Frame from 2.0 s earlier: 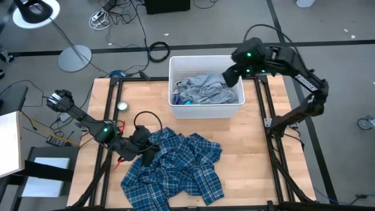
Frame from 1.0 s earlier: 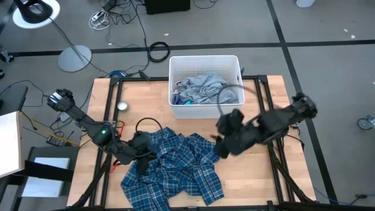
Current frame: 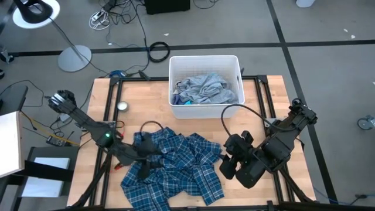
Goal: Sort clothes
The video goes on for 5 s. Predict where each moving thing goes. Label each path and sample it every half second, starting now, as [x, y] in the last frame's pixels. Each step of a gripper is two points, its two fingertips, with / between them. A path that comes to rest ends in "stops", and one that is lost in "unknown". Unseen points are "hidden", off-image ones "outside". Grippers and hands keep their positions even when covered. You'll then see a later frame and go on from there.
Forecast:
blue plaid shirt: [173, 167] [174, 168] [176, 168] [185, 146] [196, 113] [202, 77] [209, 94] [210, 97] [208, 96] stops
robot's left gripper: [164, 154]/[164, 165] [170, 154]/[171, 164] [174, 158]/[174, 158] [186, 129]/[186, 129] [194, 68]/[194, 68] [194, 20]/[194, 20] [217, 58]/[217, 59] [209, 85]/[211, 87] [198, 94]/[202, 95] [201, 85]/[205, 86] [198, 86]/[201, 90]
robot's right gripper: [218, 155]/[224, 146] [222, 155]/[228, 146] [226, 155]/[233, 146] [220, 171]/[225, 164] [218, 172]/[222, 167] [227, 155]/[230, 151] [229, 151]/[232, 146] [229, 153]/[231, 147] [230, 154]/[231, 148] [228, 150]/[229, 144] [222, 148]/[223, 140]

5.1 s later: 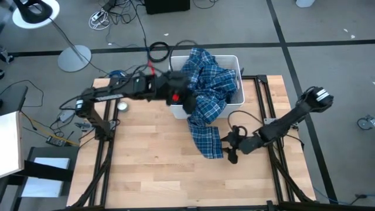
blue plaid shirt: [206, 96] [204, 94] [204, 95] [203, 96] [203, 96] [203, 95] [202, 94] [202, 91] [203, 82] stops
robot's left gripper: [195, 90]/[198, 94] [179, 115]/[182, 119] [154, 114]/[155, 118] [145, 117]/[146, 121] [144, 117]/[145, 122] [144, 117]/[145, 122] [147, 119]/[147, 124] [153, 128]/[153, 133] [153, 130]/[153, 135] [150, 126]/[150, 131] [148, 125]/[147, 130]
robot's right gripper: [219, 149]/[220, 141] [206, 149]/[207, 141] [187, 133]/[187, 133] [194, 109]/[194, 109] [212, 134]/[212, 134] [196, 148]/[200, 144] [184, 144]/[186, 142] [184, 128]/[184, 128] [197, 77]/[197, 77] [204, 71]/[204, 71] [200, 90]/[200, 90]

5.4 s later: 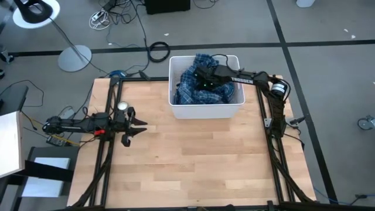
robot's right gripper: [202, 95]/[202, 95] [208, 79]/[208, 79] [197, 77]/[197, 77] [194, 98]/[194, 98] [194, 98]/[194, 98] [202, 75]/[202, 75] [206, 67]/[208, 67] [203, 75]/[204, 71] [214, 99]/[214, 95] [223, 121]/[222, 117] [227, 129]/[226, 126]

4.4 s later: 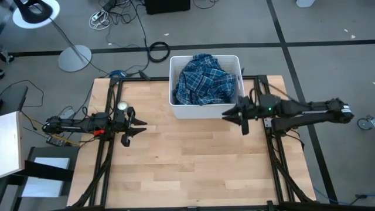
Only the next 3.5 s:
robot's right gripper: [222, 117]/[222, 113] [228, 130]/[226, 126] [231, 129]/[230, 125] [239, 124]/[239, 121] [238, 126]/[238, 123] [233, 123]/[233, 120] [230, 131]/[229, 129] [229, 132]/[229, 129]

